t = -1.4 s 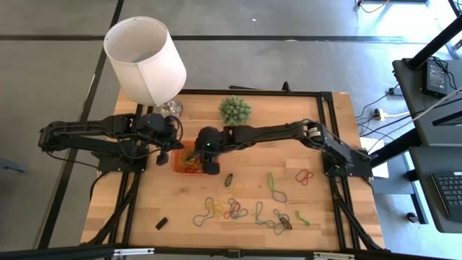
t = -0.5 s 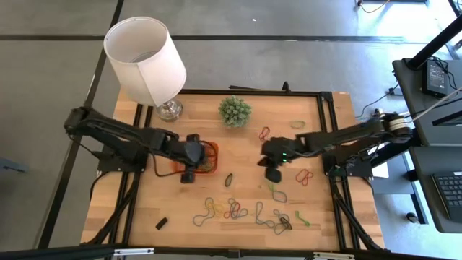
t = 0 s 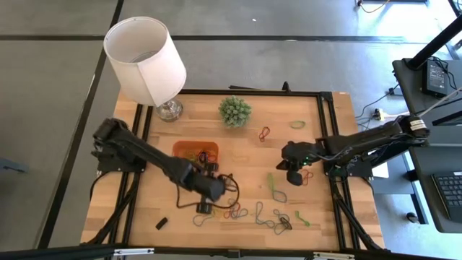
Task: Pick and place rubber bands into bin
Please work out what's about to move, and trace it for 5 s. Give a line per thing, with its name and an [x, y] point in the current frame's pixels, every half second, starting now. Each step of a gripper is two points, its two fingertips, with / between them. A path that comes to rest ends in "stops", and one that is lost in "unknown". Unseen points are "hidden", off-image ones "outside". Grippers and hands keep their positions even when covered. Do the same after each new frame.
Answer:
yellow rubber band: [215, 208] hidden hidden hidden hidden hidden hidden [193, 162] [192, 160] [193, 158] hidden
robot's left gripper: [219, 192]/[219, 192] [219, 202]/[219, 208] [218, 207]/[217, 213] [217, 210]/[216, 211] [206, 205]/[205, 205] [196, 173]/[196, 173] [189, 162]/[189, 162] [190, 157]/[190, 157] [190, 153]/[188, 157] [195, 151]/[194, 154] [201, 171]/[201, 171]
robot's right gripper: [277, 169]/[277, 168] [278, 169]/[278, 168] [278, 169]/[278, 168] [278, 169]/[278, 168] [278, 169]/[278, 168] [277, 167]/[277, 166] [271, 158]/[271, 158] [269, 150]/[269, 150] stops

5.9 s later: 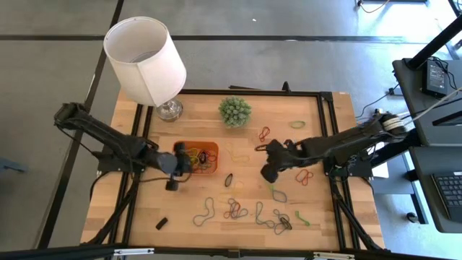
green rubber band: [271, 181] hidden hidden hidden [191, 162] stops
robot's left gripper: [194, 170]/[194, 170] [187, 156]/[187, 156] [185, 153]/[185, 154] [185, 153]/[185, 153] [185, 153]/[185, 153] [185, 153]/[185, 153] [188, 157]/[188, 157] [203, 176]/[203, 176] [209, 201]/[209, 201] [209, 210]/[212, 216] [206, 211]/[210, 220]
robot's right gripper: [267, 162]/[267, 162] [269, 175]/[273, 173] [269, 176]/[269, 176] [236, 153]/[236, 153] [203, 150]/[203, 150] [208, 154]/[210, 152] [214, 154]/[216, 149] [238, 163]/[239, 160] [273, 164]/[274, 161] [280, 164]/[281, 162] [280, 164]/[281, 162]

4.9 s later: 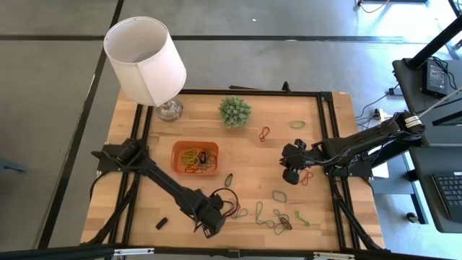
robot's left gripper: [207, 211]/[211, 220] [205, 213]/[207, 218] [203, 211]/[203, 211] [199, 181]/[199, 181] [196, 150]/[196, 150] [190, 156]/[190, 156] [192, 154]/[192, 159] [196, 153]/[197, 158] [212, 168]/[212, 168] [202, 161]/[202, 161] [190, 148]/[190, 148]
robot's right gripper: [280, 164]/[281, 162] [280, 164]/[281, 162] [280, 164]/[281, 161] [278, 163]/[278, 160] [276, 161]/[277, 158] [274, 154]/[276, 152] [273, 149]/[274, 147] [273, 149]/[274, 147] [271, 147]/[273, 145] [258, 130]/[264, 126] [256, 130]/[266, 129]

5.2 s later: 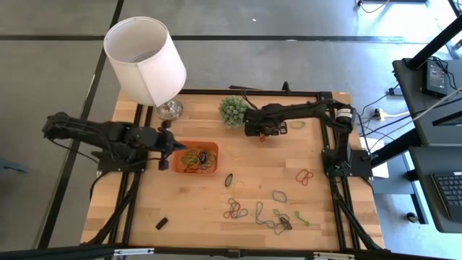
red rubber band: [264, 134] [264, 135] hidden hidden hidden hidden hidden [202, 157] stops
robot's left gripper: [186, 147]/[186, 147] [181, 141]/[181, 141] [181, 141]/[181, 141] [183, 142]/[183, 142] [185, 145]/[185, 145] [184, 147]/[184, 147] [184, 147]/[184, 147] [192, 158]/[192, 158] [195, 177]/[195, 177] [179, 204]/[179, 204] [165, 215]/[170, 221]
robot's right gripper: [260, 134]/[269, 133] [265, 139]/[266, 139] [259, 148]/[259, 148] [229, 147]/[229, 147] [201, 155]/[201, 155] [204, 160]/[204, 159] [204, 160]/[206, 154] [219, 153]/[219, 153] [257, 167]/[257, 167] [270, 177]/[270, 176] [269, 177]/[269, 177]

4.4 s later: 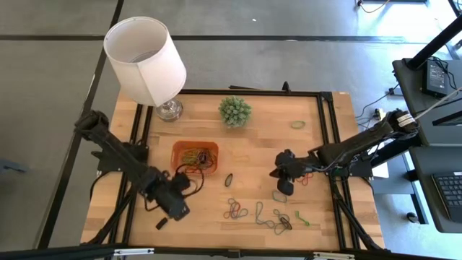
robot's left gripper: [182, 199]/[182, 199] [167, 213]/[172, 218] [159, 218]/[166, 226] [163, 228]/[164, 230] [194, 190]/[194, 190] [191, 161]/[191, 161] [187, 159]/[187, 159] [186, 158]/[185, 161] [185, 155]/[185, 160] [192, 154]/[193, 155] [203, 154]/[203, 154]
robot's right gripper: [270, 176]/[270, 176] [269, 177]/[269, 177] [269, 177]/[269, 177] [269, 177]/[269, 177] [267, 177]/[267, 177] [265, 174]/[265, 174] [261, 163]/[261, 162] [260, 158]/[260, 158] [261, 159]/[261, 158] [260, 154]/[260, 153] [253, 158]/[255, 150]

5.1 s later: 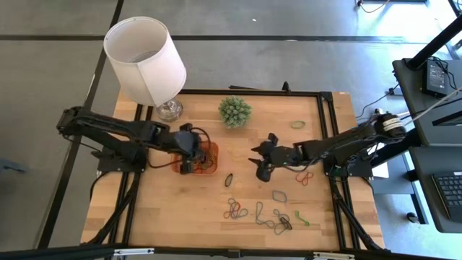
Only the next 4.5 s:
thin yellow rubber band: [238, 155] [238, 155] hidden hidden hidden hidden [197, 156] [195, 157] stops
robot's left gripper: [203, 152]/[203, 152] [192, 148]/[192, 148] [186, 145]/[186, 146] [186, 143]/[186, 143] [186, 141]/[186, 142] [187, 141]/[187, 142] [186, 141]/[186, 142] [186, 142]/[186, 142] [186, 141]/[186, 142] [188, 147]/[188, 147]
robot's right gripper: [248, 159]/[251, 150] [242, 159]/[245, 151] [247, 160]/[248, 157] [251, 156]/[252, 156] [244, 143]/[244, 143] [217, 141]/[217, 141] [205, 153]/[205, 153] [206, 150]/[206, 150] [209, 156]/[211, 153] [220, 156]/[221, 155]

